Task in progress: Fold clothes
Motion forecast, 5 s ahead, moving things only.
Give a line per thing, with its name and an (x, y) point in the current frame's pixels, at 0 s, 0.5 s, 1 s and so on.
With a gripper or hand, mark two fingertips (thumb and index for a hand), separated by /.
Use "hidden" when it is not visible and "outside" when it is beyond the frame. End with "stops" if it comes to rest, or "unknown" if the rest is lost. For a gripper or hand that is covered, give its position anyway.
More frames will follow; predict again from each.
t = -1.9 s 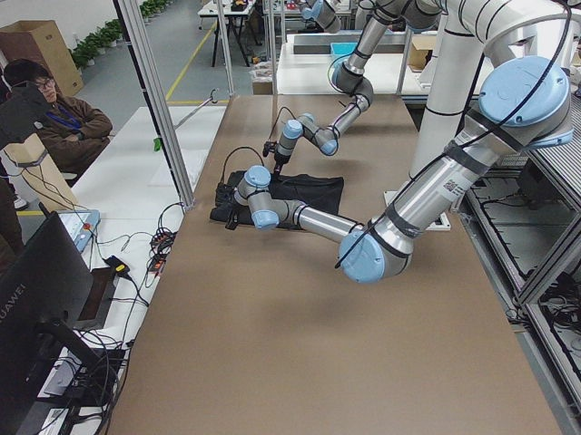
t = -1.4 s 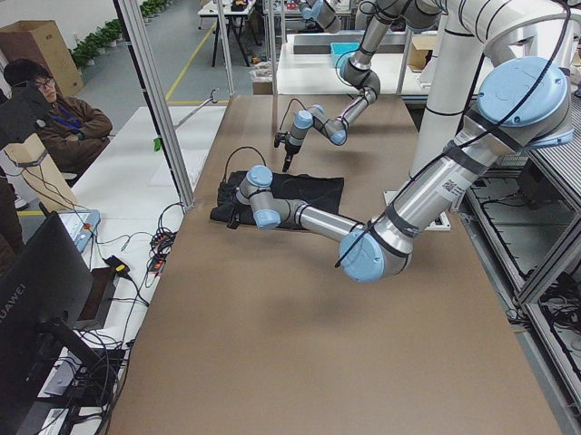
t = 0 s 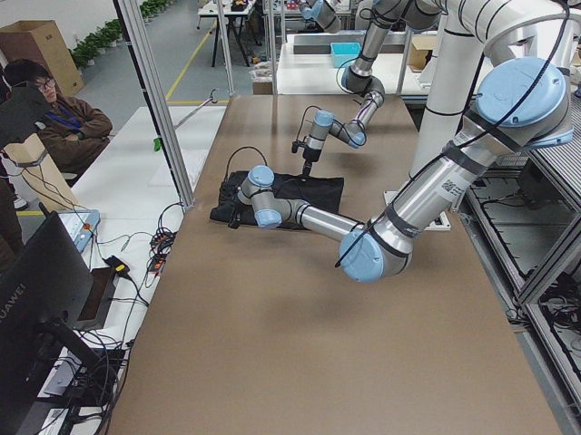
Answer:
left gripper: (229, 227)/(235, 228) (229, 227)/(235, 228) (229, 227)/(235, 228) (229, 227)/(235, 228) (230, 227)/(237, 229) (231, 227)/(238, 230) (231, 228)/(237, 230) (235, 227)/(242, 230) (249, 222)/(256, 225) (264, 218)/(270, 221) (295, 222)/(301, 225)
right gripper: (302, 180)/(305, 181) (305, 179)/(308, 180) (307, 178)/(310, 179) (311, 177)/(314, 178) (319, 176)/(324, 177) (326, 177)/(332, 178) (324, 184)/(329, 185) (324, 189)/(327, 190) (325, 186)/(329, 187) stops
hand on the left: (74, 135)/(78, 139) (74, 135)/(78, 139) (74, 135)/(77, 139) (74, 135)/(77, 139) outside outside outside (107, 134)/(104, 141) (111, 133)/(107, 139) (115, 131)/(110, 136) (117, 130)/(112, 134)
hand on the right: outside outside outside (114, 133)/(119, 136) (136, 134)/(142, 138) (153, 135)/(159, 139) stops

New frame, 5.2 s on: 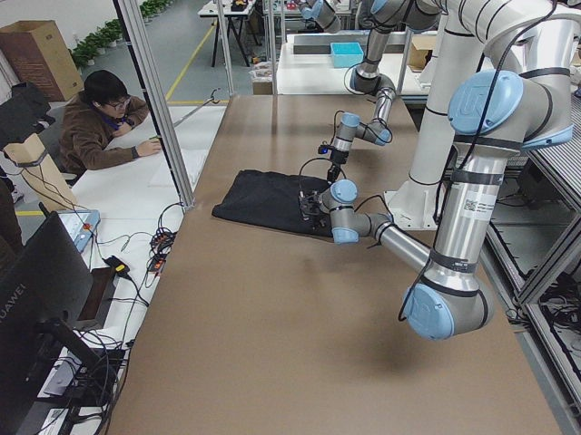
black garment: (279, 203) (279, 203) (279, 203) (279, 203) (280, 201) (287, 200) (293, 199) (298, 198) (291, 196) (286, 195) (285, 196)
left gripper: (314, 227)/(320, 228) (323, 234)/(329, 236) (333, 241)/(338, 243) (340, 242)/(345, 244) (342, 232)/(346, 233) (341, 222)/(345, 223) (340, 212)/(344, 213) (337, 202)/(341, 203) (310, 202)/(314, 203) (287, 202)/(290, 203) (280, 201)/(284, 202)
right gripper: (328, 183)/(331, 184) (328, 183)/(331, 184) (328, 183)/(331, 184) (328, 183)/(331, 184) (328, 183)/(331, 184) (330, 176)/(334, 177) (333, 169)/(337, 170) (334, 162)/(338, 163) (314, 163)/(317, 164) (296, 164)/(300, 165) (291, 164)/(294, 165)

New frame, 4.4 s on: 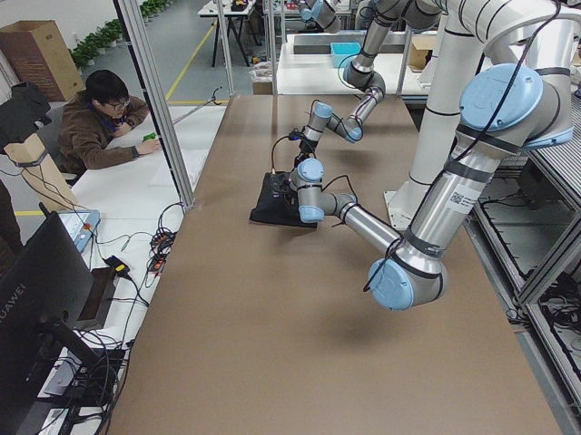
left gripper: (288, 202)/(291, 203) (281, 201)/(285, 202) (274, 201)/(278, 202) (262, 207)/(266, 209) (255, 211)/(259, 213) (255, 212)/(259, 214) (254, 212)/(259, 214) (249, 215)/(254, 217) (241, 224)/(246, 226) (213, 278)/(220, 281) (192, 321)/(200, 323)
right gripper: (297, 164)/(300, 165) (292, 164)/(295, 165) (287, 165)/(291, 166) (292, 174)/(296, 175) (290, 178)/(295, 179) (279, 174)/(284, 175) (267, 170)/(273, 172) (256, 166)/(261, 168) (247, 159)/(252, 161) (252, 131)/(256, 132) (255, 110)/(260, 110)
hand on the left: (119, 129)/(113, 134) (119, 129)/(113, 134) (119, 129)/(113, 134) (119, 129)/(113, 134) (120, 128)/(115, 133) (122, 125)/(118, 130) (125, 122)/(122, 128) (128, 122)/(129, 128) (132, 123)/(136, 128) (134, 124)/(139, 130) (136, 126)/(142, 131)

